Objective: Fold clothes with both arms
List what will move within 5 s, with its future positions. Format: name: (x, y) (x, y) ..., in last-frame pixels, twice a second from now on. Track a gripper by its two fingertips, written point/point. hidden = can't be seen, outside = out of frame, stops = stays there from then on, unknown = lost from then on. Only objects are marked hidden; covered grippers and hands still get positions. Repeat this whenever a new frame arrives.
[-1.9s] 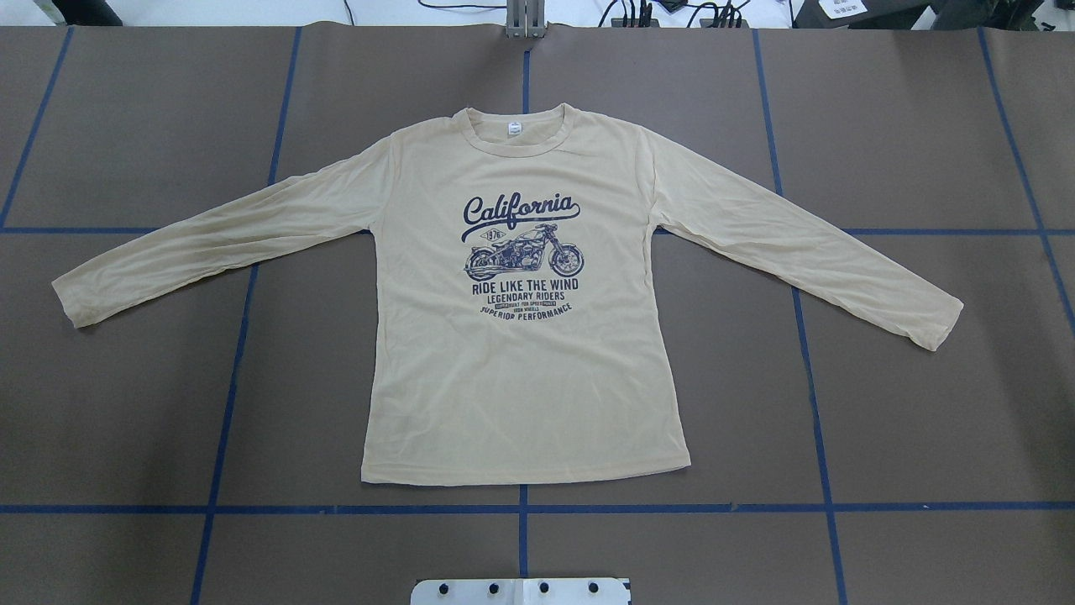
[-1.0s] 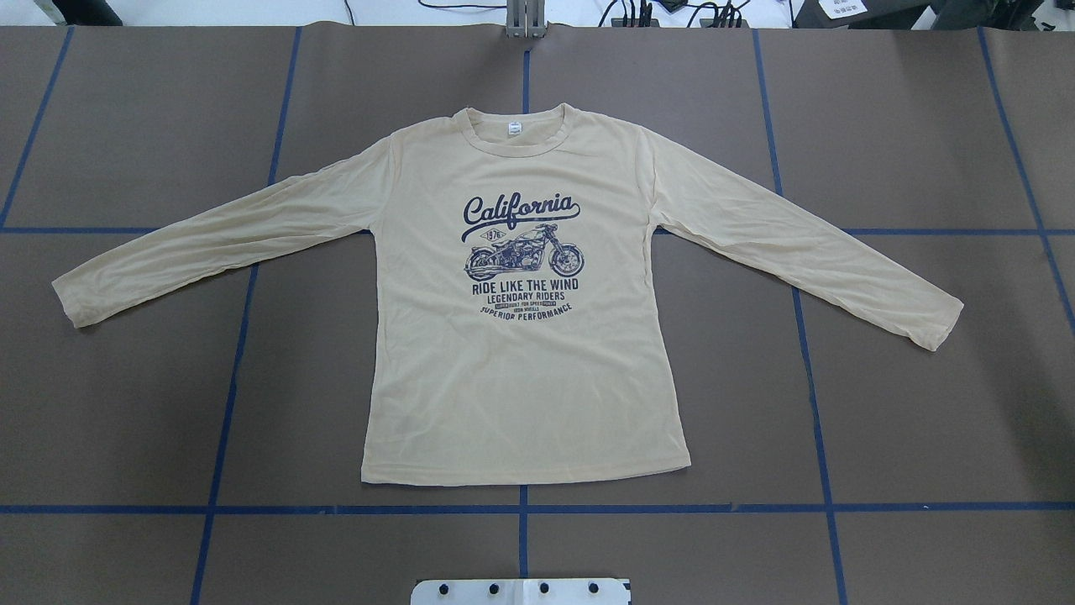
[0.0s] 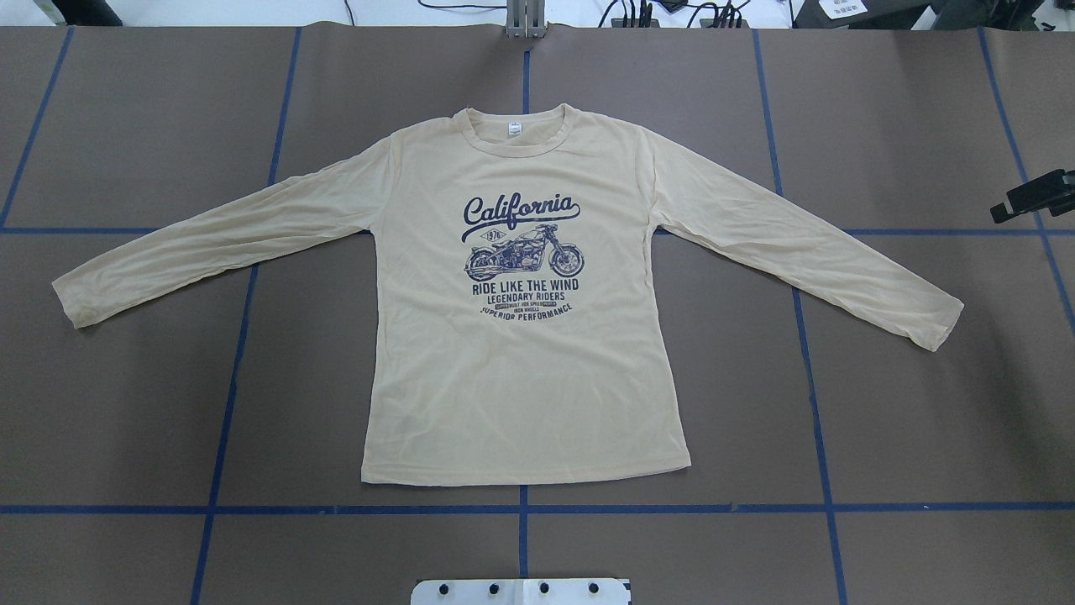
robot's right gripper: (995, 217)/(1048, 210) (966, 229)/(1015, 219) (953, 236)/(1003, 228) (945, 279)/(996, 273) (925, 305)/(977, 297) (924, 311)/(976, 303) (926, 313)/(974, 306) (928, 313)/(970, 307) (930, 314)/(970, 309) (931, 316)/(970, 311) (937, 314)/(954, 312)

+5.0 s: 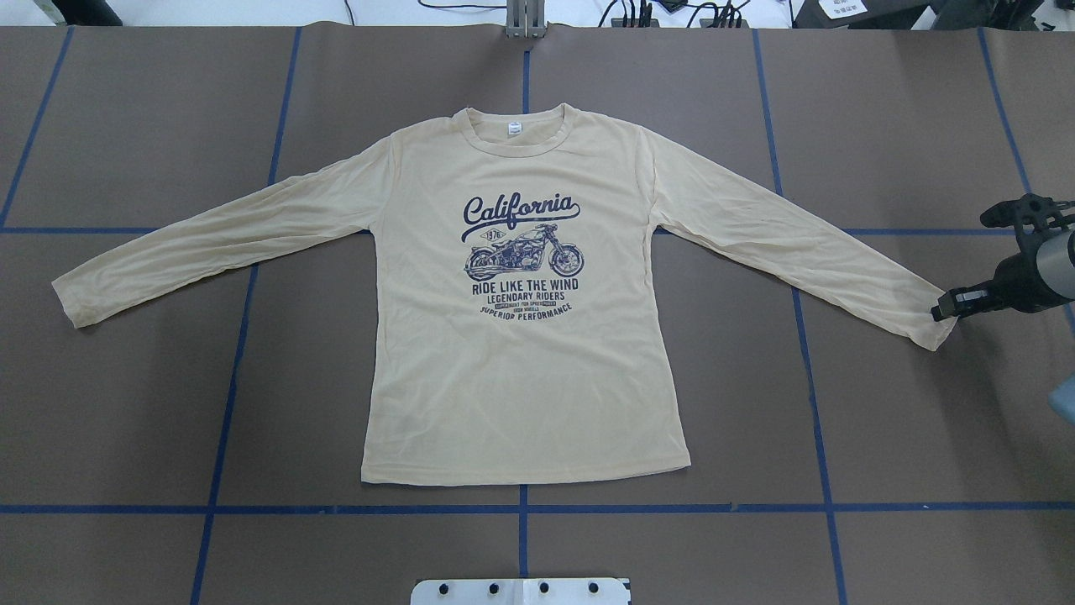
cream long-sleeve shirt: (517, 292) (517, 292) (513, 292) (504, 292) (498, 292) (491, 293) (485, 294) stops
robot's right gripper: (936, 315)/(957, 312) (936, 307)/(936, 307) (877, 272)/(877, 272) (747, 220)/(748, 220) (661, 177)/(662, 177) (578, 160)/(579, 160) (494, 142)/(495, 142) (453, 108)/(454, 108) (437, 103)/(438, 103) (422, 155)/(423, 155) (419, 169)/(419, 169)

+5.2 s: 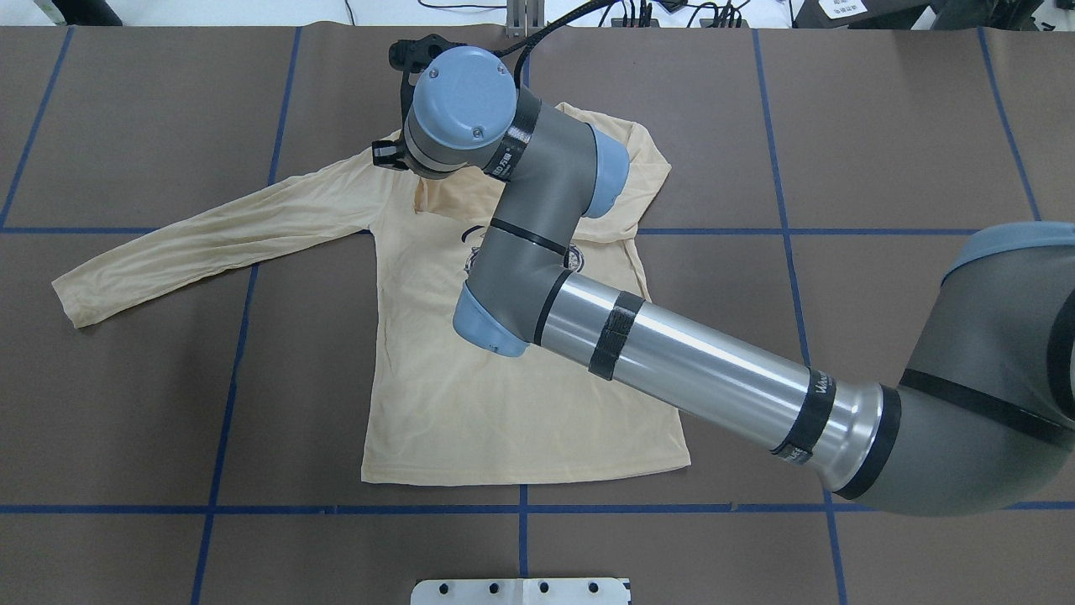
robot's left gripper: outside outside outside outside/(43, 180) (20, 247)/(77, 235) (18, 294)/(76, 281) (41, 299)/(94, 289) (54, 305)/(103, 296) (73, 303)/(97, 299) (91, 297)/(92, 297) (127, 295)/(128, 295)
robot's right gripper: (411, 168)/(412, 168) (373, 151)/(413, 159) (373, 135)/(440, 151) (453, 147)/(519, 163) (552, 180)/(621, 190) (601, 187)/(669, 197) (604, 184)/(673, 194) stops

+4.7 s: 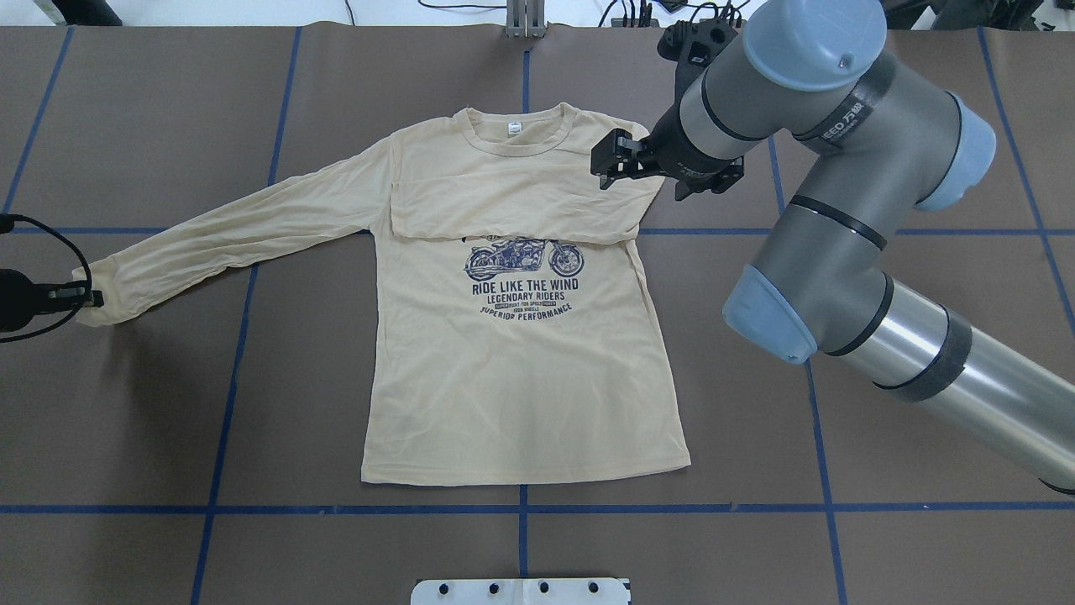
cream long-sleeve shirt: (480, 294) (491, 294) (499, 294) (507, 295) (518, 297) stops
robot's left gripper: (99, 299)/(100, 298) (163, 273)/(164, 273) (272, 181)/(273, 180) (373, 135)/(374, 133) (505, 198)/(506, 197) (541, 209)/(542, 207) (567, 169)/(568, 167) (574, 151)/(575, 150) (600, 216)/(601, 215) (600, 237)/(601, 234) (566, 267)/(593, 212)
robot's right gripper: (605, 183)/(674, 193) (622, 188)/(691, 198) (676, 201)/(748, 212) (696, 208)/(767, 218) (698, 210)/(769, 220) (699, 212)/(770, 222) (699, 213)/(770, 223) (699, 213)/(770, 223) (699, 214)/(770, 224) (700, 216)/(771, 225) (697, 223)/(767, 233)

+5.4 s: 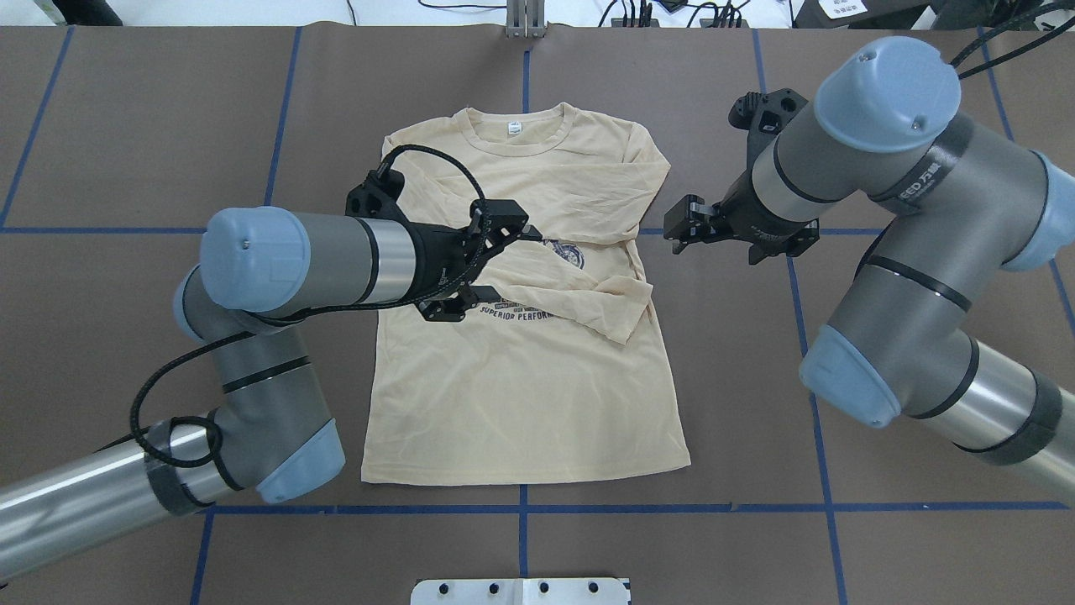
robot's left gripper: (502, 289)/(538, 234) (415, 319)/(460, 274) (396, 344)/(438, 305) (398, 348)/(440, 309) (401, 348)/(443, 310) (410, 348)/(452, 309) (414, 348)/(456, 309) (413, 348)/(455, 310) (398, 370)/(443, 333) (381, 449)/(435, 418) (370, 478)/(426, 452)
robot's right gripper: (678, 248)/(748, 257) (658, 312)/(727, 323) (651, 394)/(716, 403) (643, 437)/(707, 444) (642, 451)/(705, 457) (643, 452)/(706, 458) (648, 453)/(702, 458) (669, 456)/(676, 457) (670, 456)/(671, 456) stops

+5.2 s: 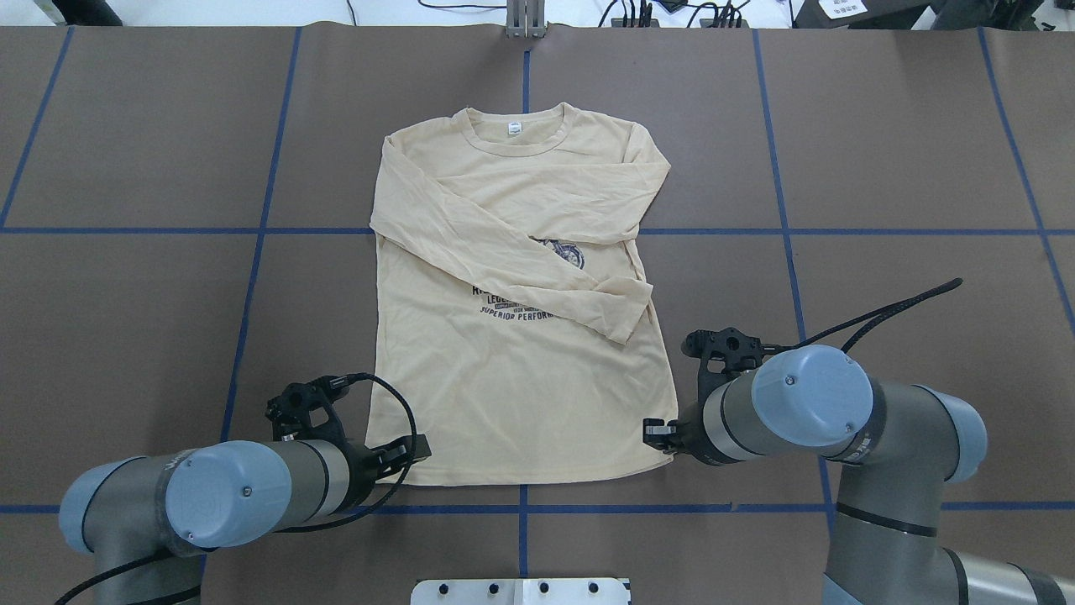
cream long-sleeve shirt: (521, 299) (521, 299) (521, 299) (521, 299) (521, 299) (523, 300) (530, 305) (543, 343) (547, 339) (545, 298) (546, 267)
robot's left gripper: (365, 476)/(421, 452) (359, 471)/(415, 450) (354, 473)/(409, 453) (363, 473)/(397, 461) (382, 467)/(387, 465) (390, 462)/(391, 462) (396, 472)/(397, 472) (409, 534)/(411, 533) (413, 508)/(415, 507) (379, 352)/(381, 352) (364, 220)/(365, 219)
robot's right gripper: (668, 446)/(669, 446) (669, 443)/(671, 443) (669, 444)/(670, 444) (669, 441)/(671, 442) (671, 441)/(672, 441) (674, 441)/(676, 441) (711, 469)/(713, 469) (719, 516)/(720, 516) (710, 439)/(711, 439) (709, 265)/(711, 266) (727, 146)/(728, 147)

